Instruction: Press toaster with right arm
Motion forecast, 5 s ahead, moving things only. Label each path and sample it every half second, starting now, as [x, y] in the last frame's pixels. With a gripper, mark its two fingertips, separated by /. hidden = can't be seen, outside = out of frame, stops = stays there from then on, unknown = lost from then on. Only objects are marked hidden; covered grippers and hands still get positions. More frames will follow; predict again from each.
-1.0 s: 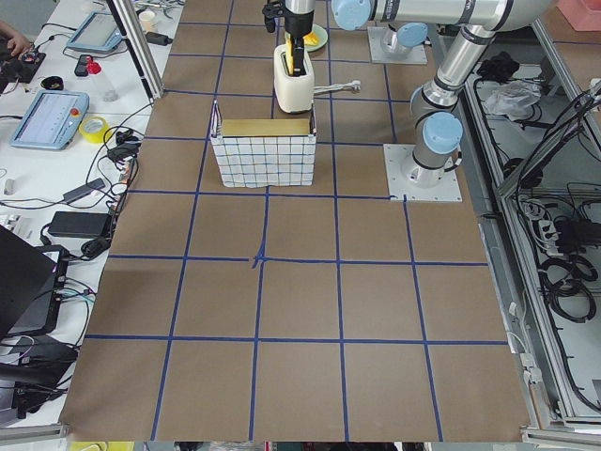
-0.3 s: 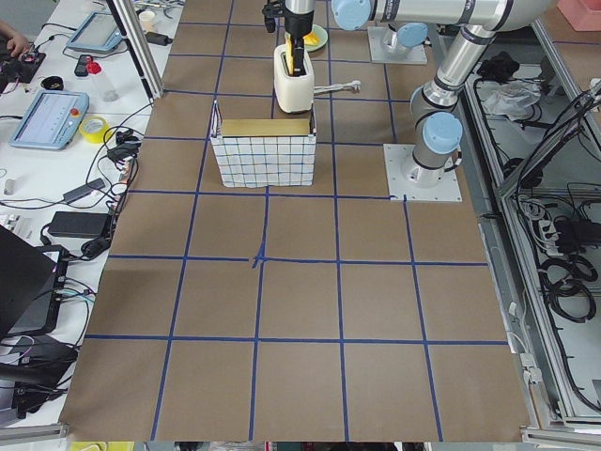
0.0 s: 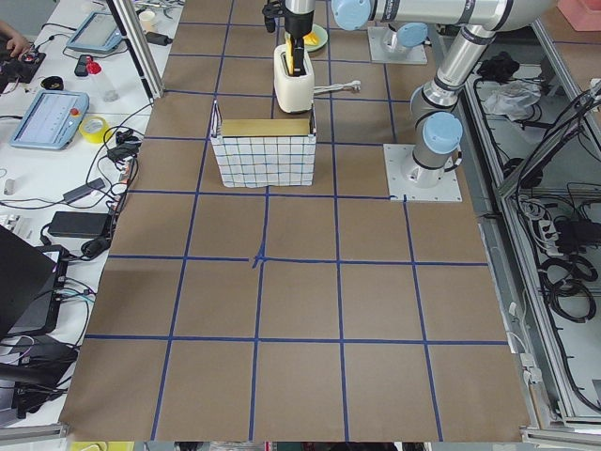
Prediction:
left gripper: [292, 33]/[295, 33] [292, 33]/[295, 33] [292, 34]/[295, 34] [291, 36]/[294, 36] [290, 40]/[293, 40] [289, 44]/[292, 44] [289, 47]/[292, 47] [288, 49]/[291, 49] [288, 53]/[291, 53] [287, 56]/[290, 56] [287, 58]/[290, 58]

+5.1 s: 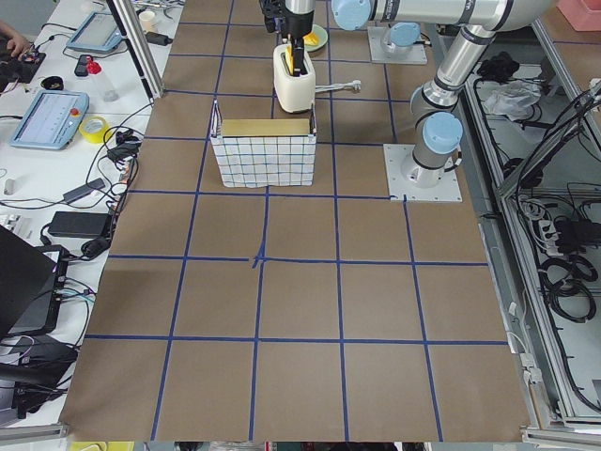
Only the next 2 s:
left gripper: [287, 58]/[290, 58] [289, 46]/[292, 46] [290, 41]/[293, 41] [291, 36]/[294, 36] [292, 33]/[295, 33]

